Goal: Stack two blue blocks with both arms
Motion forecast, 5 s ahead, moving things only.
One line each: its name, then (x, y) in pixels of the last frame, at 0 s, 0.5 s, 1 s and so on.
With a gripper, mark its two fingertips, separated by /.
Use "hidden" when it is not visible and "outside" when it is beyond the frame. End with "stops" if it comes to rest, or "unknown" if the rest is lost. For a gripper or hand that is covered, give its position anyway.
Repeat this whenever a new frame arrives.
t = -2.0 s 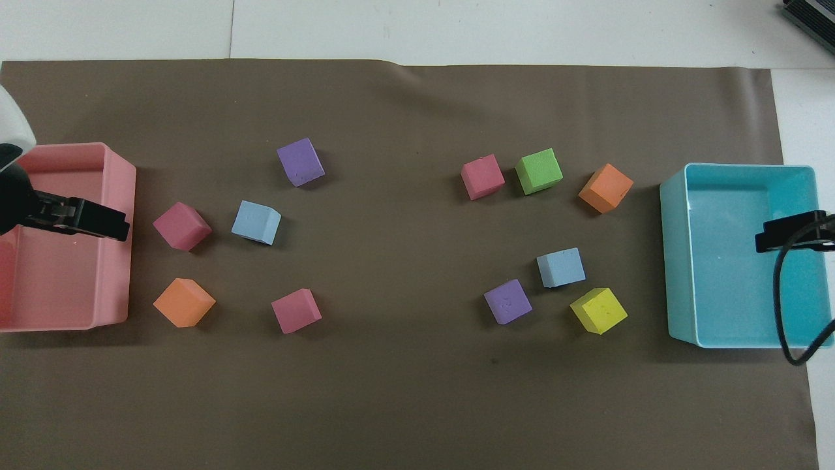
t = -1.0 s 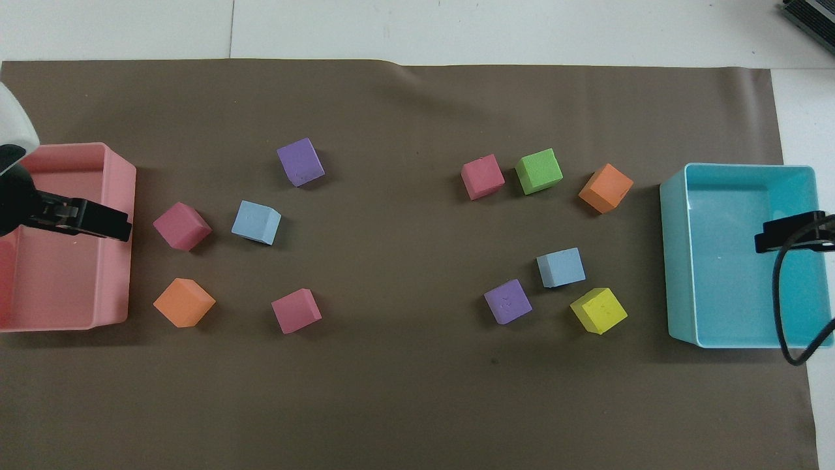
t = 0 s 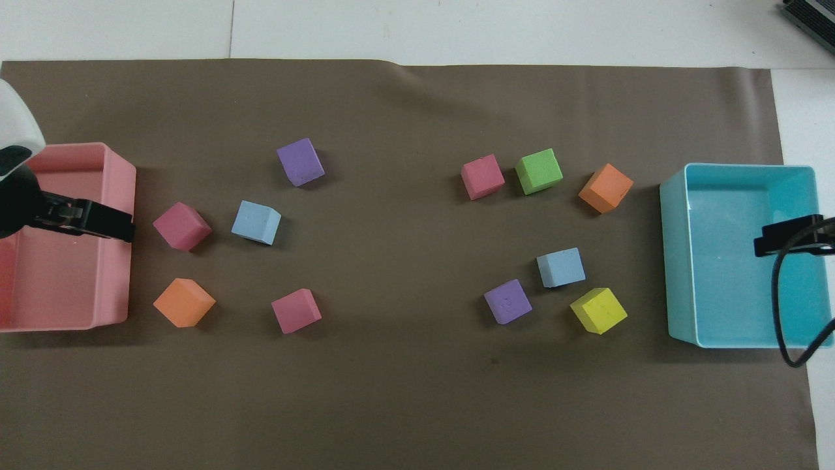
robot's right gripper: outside/(763, 247) outside/(763, 247) outside/(759, 248) (823, 253)/(747, 252) (707, 233)/(645, 239) (628, 231)/(574, 235) (597, 247)/(547, 250) (590, 261)/(543, 264) (588, 268)/(543, 272) (579, 271)/(551, 273) (579, 271)/(550, 273)

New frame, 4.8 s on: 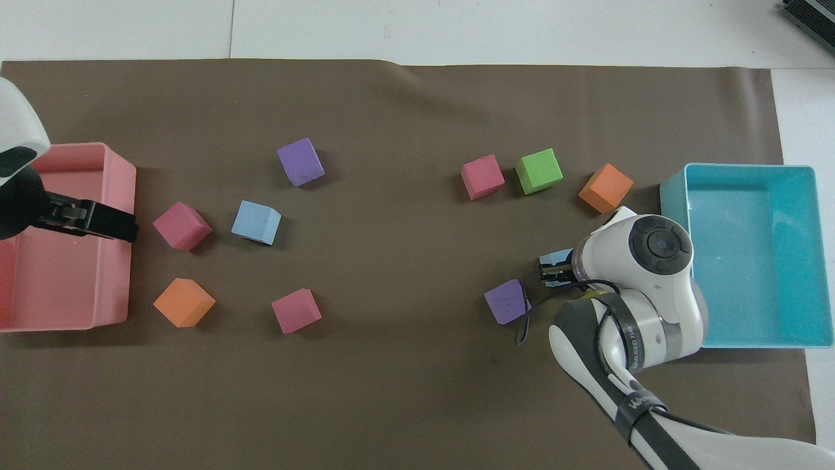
light blue block: (561, 268) (561, 268) (560, 255) (553, 241) (514, 234) (475, 235) hidden hidden hidden hidden hidden
robot's right gripper: (579, 271)/(551, 273) (578, 271)/(549, 273) (577, 266)/(549, 268) (581, 246)/(550, 246) (528, 243)/(495, 239) (456, 242)/(425, 238) (422, 254)/(392, 250) (416, 254)/(387, 250) (415, 262)/(386, 257) (418, 260)/(389, 257) (431, 242)/(382, 234)

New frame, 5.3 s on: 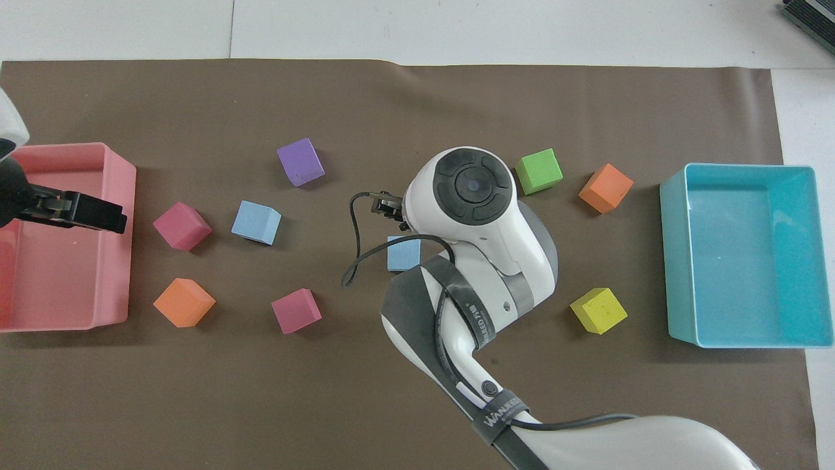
robot's left gripper: (116, 222)/(40, 213) (113, 214)/(40, 206) (108, 204)/(52, 199) (131, 190)/(75, 186) (193, 194)/(145, 188) (264, 205)/(219, 194) (269, 203)/(222, 192) (270, 215)/(224, 204) (272, 221)/(226, 209) (271, 227)/(226, 215) (273, 234)/(233, 223)
robot's right gripper: (445, 226)/(394, 211) (458, 217)/(407, 196) (473, 217)/(435, 208) (459, 235)/(456, 233) (452, 247)/(452, 247) (453, 256)/(453, 256) (453, 258)/(453, 258) (453, 254)/(453, 254) (453, 254)/(453, 253) (452, 254)/(451, 254) (443, 256)/(443, 255)

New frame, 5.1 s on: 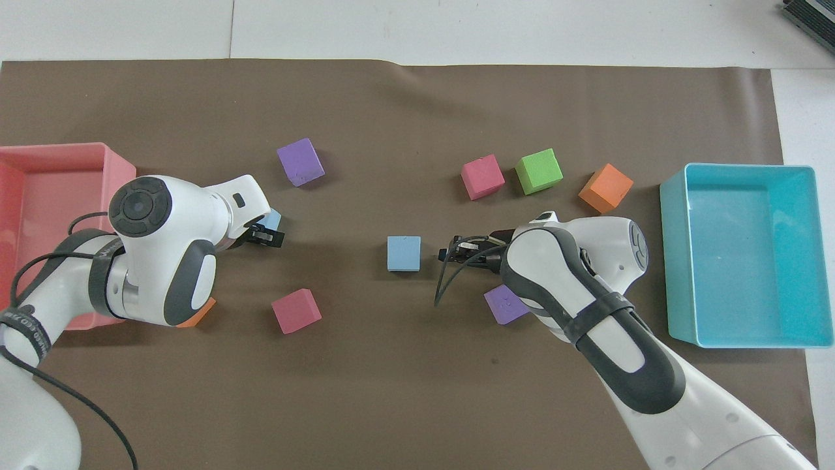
light blue block: (257, 222) (260, 215) (270, 203) (301, 208) (330, 214) hidden hidden hidden hidden hidden hidden
robot's left gripper: (272, 234)/(236, 224) (268, 224)/(241, 217) (273, 213)/(244, 205) (307, 215)/(275, 209) (368, 229)/(335, 229) (406, 248)/(374, 249) (408, 249)/(377, 250) (415, 255)/(384, 255) stops

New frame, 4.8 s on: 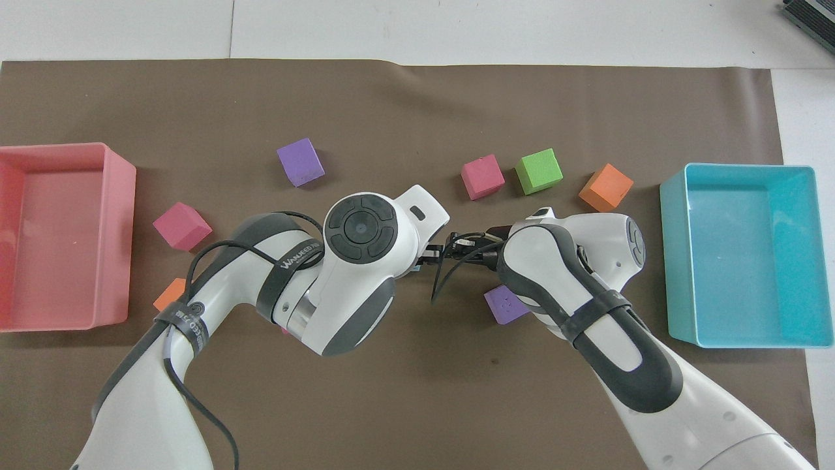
robot's left gripper: (416, 255)/(386, 254) (416, 256)/(386, 255) (417, 256)/(387, 255) (418, 256)/(385, 255) (423, 256)/(380, 255) (427, 251)/(377, 250) (428, 231)/(376, 234) (343, 209)/(285, 220) (205, 238)/(136, 250) (149, 262)/(74, 275) (98, 217)/(23, 226)
robot's right gripper: (439, 251)/(439, 251) (439, 251)/(439, 251) (439, 252)/(439, 251) (439, 252)/(439, 251) (439, 252)/(438, 251) (458, 251)/(434, 244) (493, 238)/(456, 237) (574, 228)/(527, 230) (681, 233)/(627, 223) (777, 241)/(715, 226) outside/(771, 232)

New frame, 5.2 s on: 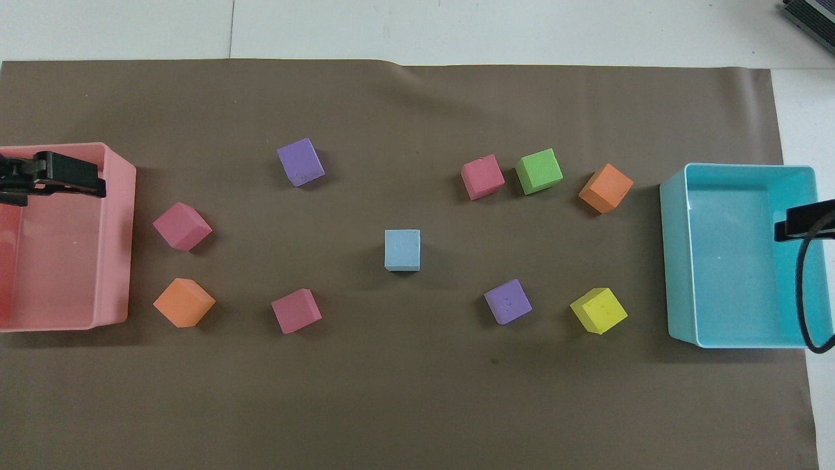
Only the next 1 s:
robot's left gripper: (95, 187)/(20, 196) (90, 181)/(13, 178) (81, 223)/(3, 207)

